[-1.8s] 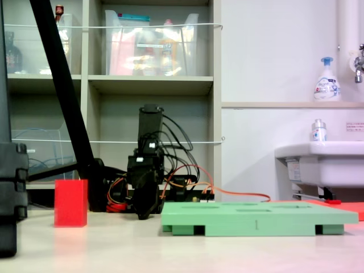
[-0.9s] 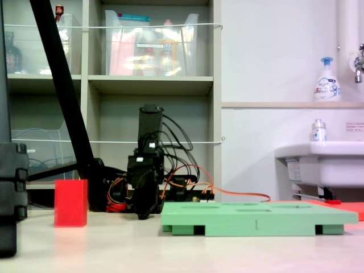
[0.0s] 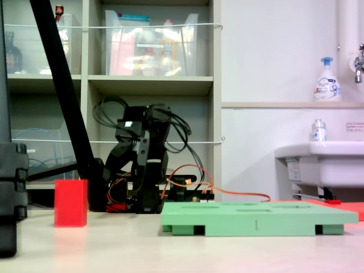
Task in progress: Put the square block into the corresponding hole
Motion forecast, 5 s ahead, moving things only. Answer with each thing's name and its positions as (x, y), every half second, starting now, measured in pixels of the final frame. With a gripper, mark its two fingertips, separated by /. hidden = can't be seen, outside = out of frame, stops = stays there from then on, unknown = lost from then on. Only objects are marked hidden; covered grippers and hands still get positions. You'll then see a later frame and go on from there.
red square block: (71, 203) (71, 203) (71, 203) (71, 203) (75, 203) (82, 203) (90, 203) (91, 203) (92, 202) (93, 201) (95, 200)
black robot gripper: (104, 185)/(135, 191) (65, 138)/(115, 159) (44, 165)/(103, 192) (42, 184)/(101, 209) (50, 198)/(96, 203) (67, 177)/(111, 182) (85, 155)/(127, 160) (83, 164)/(125, 170) (77, 182)/(118, 188) (71, 200)/(111, 206) (78, 198)/(116, 202)

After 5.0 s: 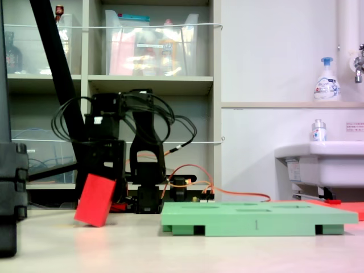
red square block: (95, 200) (113, 172) (155, 148) (212, 147) (229, 164) (237, 174) (246, 181) (252, 184) (255, 190) (255, 195) (255, 195)
black robot gripper: (78, 198)/(116, 202) (96, 171)/(133, 175) (138, 149)/(174, 151) (193, 150)/(230, 148) (209, 167)/(247, 164) (218, 178)/(255, 174) (226, 185)/(263, 179) (231, 188)/(269, 182) (234, 195)/(272, 189) (235, 200)/(273, 193) (235, 200)/(273, 193)

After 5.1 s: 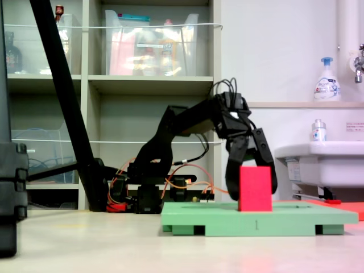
red square block: (255, 195) (254, 202) (253, 205) stops
black robot gripper: (235, 200)/(273, 193) (234, 204)/(272, 196) (213, 196)/(275, 200) (194, 140)/(266, 158) (152, 37)/(183, 46) (120, 54)/(127, 52) (127, 154)/(132, 152) (139, 219)/(143, 219) stops

